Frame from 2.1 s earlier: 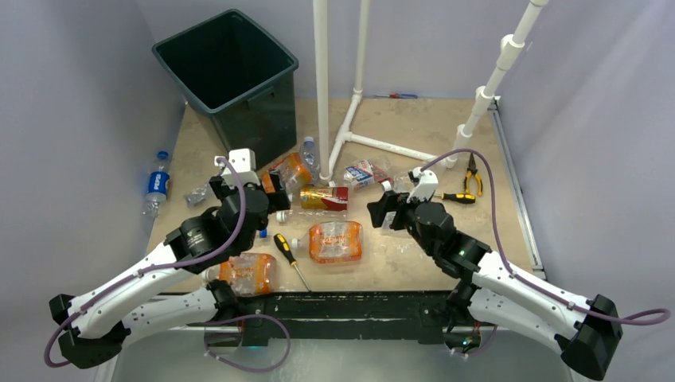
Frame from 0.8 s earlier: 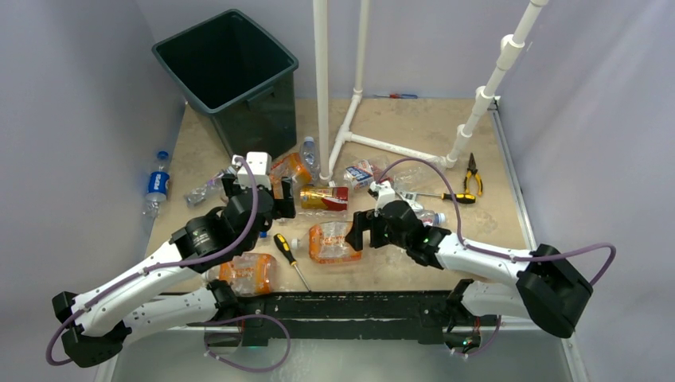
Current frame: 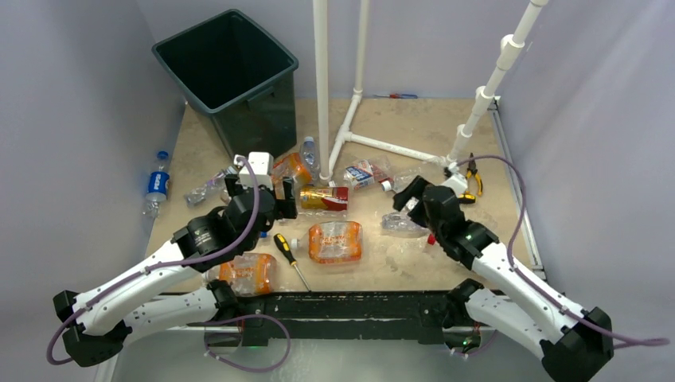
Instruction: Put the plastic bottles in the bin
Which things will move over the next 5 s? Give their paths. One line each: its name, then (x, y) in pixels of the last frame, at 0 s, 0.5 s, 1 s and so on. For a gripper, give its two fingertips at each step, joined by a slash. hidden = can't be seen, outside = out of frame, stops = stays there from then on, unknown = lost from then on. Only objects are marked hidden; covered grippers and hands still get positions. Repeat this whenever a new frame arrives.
small clear bottle with purple label: (412, 222) (412, 222) (412, 222) (419, 220) (419, 199) (378, 200) (342, 232) (339, 231) (340, 228) (341, 228) (318, 205)
robot's left gripper: (257, 189)/(293, 191) (256, 189)/(291, 190) (255, 189)/(290, 190) (252, 190)/(288, 191) (252, 190)/(288, 191) (250, 190)/(286, 189) (288, 175)/(318, 191) (318, 187)/(335, 204) (331, 187)/(344, 201) (337, 191)/(343, 197) (322, 183)/(330, 189)
robot's right gripper: (395, 196)/(420, 210) (404, 209)/(423, 231) (402, 213)/(420, 235) (407, 213)/(420, 226) (409, 196)/(420, 203) (368, 204)/(380, 201) (328, 250)/(334, 236) (331, 242)/(336, 227) (332, 240)/(337, 225) (331, 240)/(337, 225) (325, 252)/(336, 221)

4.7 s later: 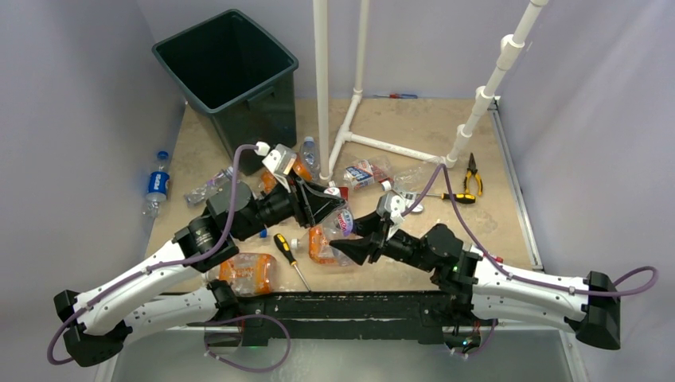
small clear bottle with purple label: (341, 228) (297, 184) (252, 91) hidden hidden hidden hidden hidden hidden hidden hidden
robot's left gripper: (336, 192)/(343, 198) (289, 159)/(299, 163) (223, 56)/(241, 54) (213, 18)/(227, 15) (189, 21)/(202, 16) (206, 65)/(217, 61) (211, 79)/(227, 73) (190, 63)/(225, 46) (199, 108)/(236, 98) (235, 177)/(266, 172) (250, 195)/(277, 190)
robot's right gripper: (330, 241)/(336, 226) (333, 252)/(343, 221) (342, 243)/(357, 217) (339, 241)/(356, 221) (341, 237)/(360, 220) (353, 237)/(373, 221) (357, 235)/(378, 221) (362, 231)/(384, 217) (362, 218)/(391, 211) (396, 191)/(423, 201) (405, 203)/(430, 219)

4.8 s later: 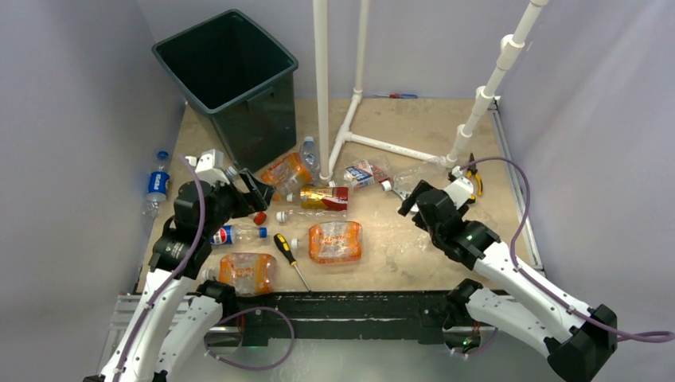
large clear unlabelled bottle: (417, 175) (417, 175) (417, 175) (417, 175) (417, 175) (415, 182) (414, 189) (398, 193) (389, 192) stops
robot's left gripper: (246, 193)/(274, 187) (251, 197)/(279, 191) (250, 197)/(278, 192) (250, 197)/(278, 192) (250, 197)/(278, 192) (251, 197)/(278, 192) (281, 178)/(298, 180) (345, 206)/(349, 216) (353, 206)/(359, 220) (357, 213)/(361, 228) (357, 215)/(360, 229)
robot's right gripper: (405, 201)/(432, 216) (405, 186)/(426, 206) (418, 172)/(430, 196) (417, 160)/(428, 185) (417, 164)/(423, 181) (424, 160)/(431, 174) (416, 171)/(421, 175) (398, 190)/(397, 184) (393, 186)/(392, 178) (386, 187)/(384, 178) (386, 188)/(384, 178)

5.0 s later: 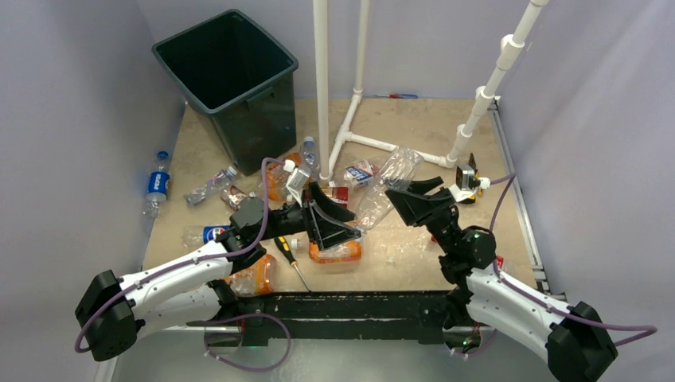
large clear unlabelled bottle: (386, 189) (385, 188) (364, 171) (347, 157) (367, 177) (363, 191) (361, 199) (361, 202) (359, 204) (355, 208) (350, 212)
robot's left gripper: (357, 216)/(360, 232) (363, 229)/(363, 236) (346, 217)/(349, 224) (308, 195)/(315, 203) (328, 191)/(331, 202) (326, 212)/(329, 223) (329, 210)/(332, 221) (329, 210)/(332, 221) (339, 209)/(341, 220) (332, 212)/(334, 224) (327, 211)/(329, 222)
robot's right gripper: (388, 188)/(385, 178) (384, 188)/(383, 178) (388, 183)/(396, 164) (421, 172)/(447, 147) (381, 166)/(409, 143) (366, 165)/(390, 137) (366, 194)/(385, 165) (365, 215)/(379, 184) (356, 216)/(368, 184) (343, 222)/(355, 187) (345, 227)/(361, 193)

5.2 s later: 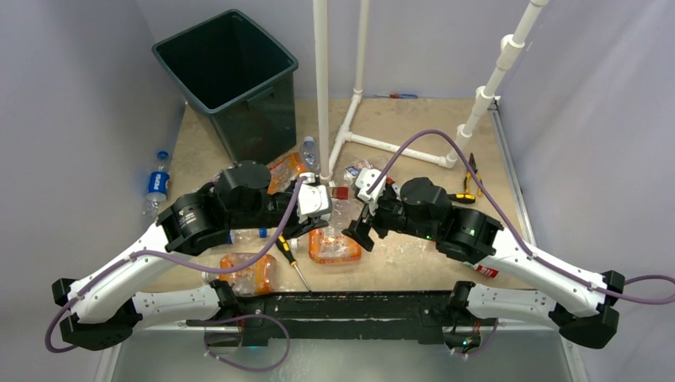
large clear unlabelled bottle: (348, 214) (346, 208) (346, 202) (351, 199) (337, 190) (330, 204) (339, 216) (334, 216) (321, 198) (269, 146) (215, 41)
robot's left gripper: (326, 211)/(328, 223) (328, 207)/(330, 219) (329, 200)/(332, 212) (331, 204)/(333, 212) (337, 216)/(337, 218) (296, 181)/(315, 215) (337, 196)/(344, 237) (343, 216)/(344, 235) (331, 207)/(334, 223) (287, 144)/(301, 154) (203, 25)/(225, 24)
robot's right gripper: (343, 228)/(358, 196) (345, 221)/(360, 190) (343, 212)/(360, 183) (342, 211)/(359, 183) (351, 190)/(357, 182) (354, 197)/(361, 190) (362, 204)/(366, 194) (348, 204)/(353, 195) (364, 208)/(380, 172) (357, 205)/(375, 177) (359, 207)/(378, 181)

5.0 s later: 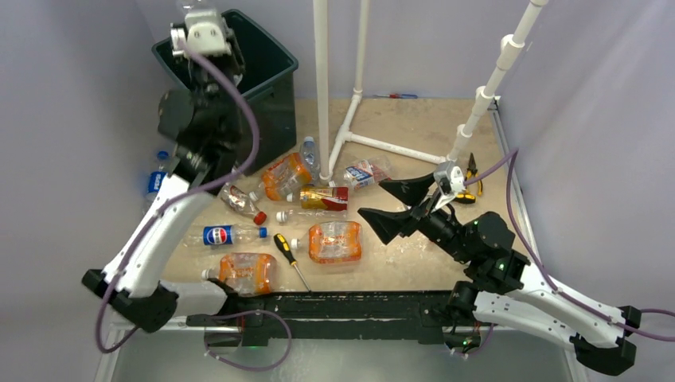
large clear unlabelled bottle: (211, 32) (205, 33) (202, 42) hidden hidden hidden hidden hidden hidden hidden hidden
robot's left gripper: (199, 20)/(220, 18) (185, 27)/(200, 22) (200, 43)/(212, 38) (200, 54)/(228, 44) (182, 52)/(215, 31) (213, 143)/(242, 127) (243, 197)/(269, 185) (265, 204)/(288, 196) (266, 208)/(290, 201) (265, 208)/(289, 201) (264, 204)/(287, 196)
robot's right gripper: (358, 207)/(378, 181) (352, 213)/(371, 188) (359, 207)/(381, 185) (364, 205)/(388, 184) (366, 198)/(392, 182) (365, 184)/(395, 184) (369, 181)/(391, 194) (363, 175)/(378, 193) (363, 167)/(373, 188) (365, 168)/(370, 179) (377, 165)/(381, 174)

